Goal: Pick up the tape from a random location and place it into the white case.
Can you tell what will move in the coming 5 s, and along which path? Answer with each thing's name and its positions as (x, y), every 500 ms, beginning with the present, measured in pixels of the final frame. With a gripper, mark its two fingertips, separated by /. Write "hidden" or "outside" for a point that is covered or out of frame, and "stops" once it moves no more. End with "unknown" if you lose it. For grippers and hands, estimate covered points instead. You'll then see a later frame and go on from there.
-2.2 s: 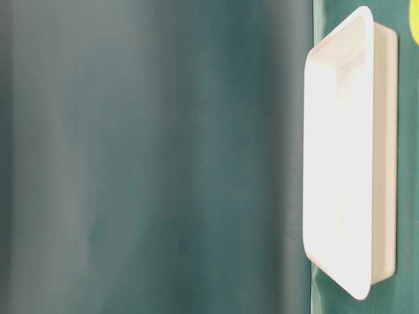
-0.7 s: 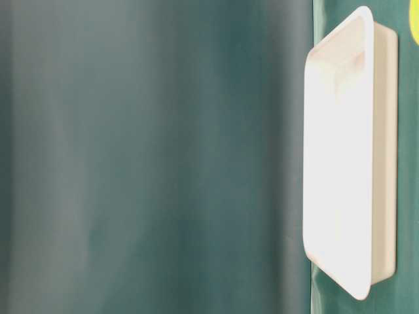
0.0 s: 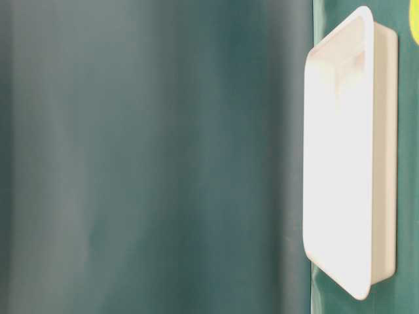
left gripper: outside outside outside (90, 307)/(85, 307) (125, 307)/(118, 305) (157, 311)/(150, 310) (162, 313)/(155, 313) (183, 313)/(178, 313) (312, 305)/(309, 303) (418, 298)/(418, 293) outside

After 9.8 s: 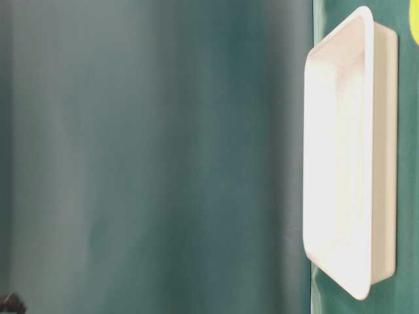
teal tape roll: hidden (163, 285) (186, 253) (193, 252) (199, 207) (201, 152) (203, 151) (204, 152) (248, 158) (299, 166) (323, 167)
left gripper: outside (183, 289)/(181, 274) (197, 254)/(194, 249) (200, 254)/(197, 251) (205, 211)/(203, 208) (207, 156)/(205, 154) (209, 155)/(207, 153) (210, 156)/(208, 154) (252, 161)/(251, 159) (304, 169)/(302, 167) (328, 170)/(326, 168)

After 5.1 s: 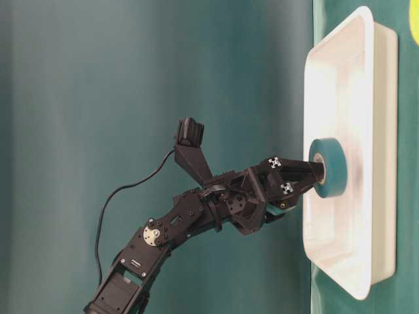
teal tape roll: (328, 167) (339, 167) (349, 167) stops
left gripper: (334, 170)/(332, 168) (336, 168)/(329, 171) (337, 165)/(326, 173) (302, 162)/(291, 172) (258, 158)/(248, 169) (224, 149)/(216, 159) (234, 122)/(227, 119) (172, 183)/(170, 176) (127, 252)/(125, 247) outside outside

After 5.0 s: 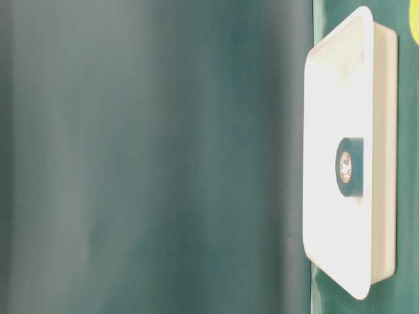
right gripper: outside outside outside (179, 33)/(190, 0) (190, 30)/(200, 0) (230, 26)/(237, 0) (260, 6)/(261, 0) (258, 3)/(258, 0) (290, 3)/(290, 0) (349, 2)/(348, 0) (386, 4)/(385, 0)

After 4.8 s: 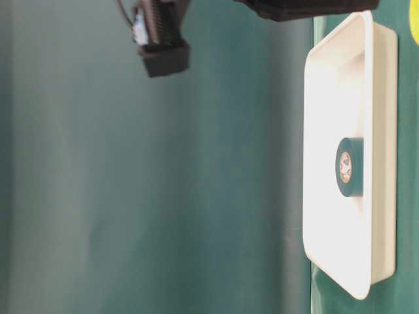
yellow tape roll: (417, 18) (417, 18) (417, 18) (417, 18) (402, 19) (369, 21) (302, 19) (236, 14) (210, 11) (209, 10) (206, 14)
right gripper: (378, 3)/(377, 0) (397, 6)/(396, 0) (415, 9)/(415, 0) (418, 8)/(418, 0) (406, 7)/(406, 0) (379, 9)/(379, 0) (312, 7)/(312, 0) (246, 2)/(246, 0) (220, 0)/(220, 0) (219, 0)/(219, 0) (216, 3)/(216, 0)

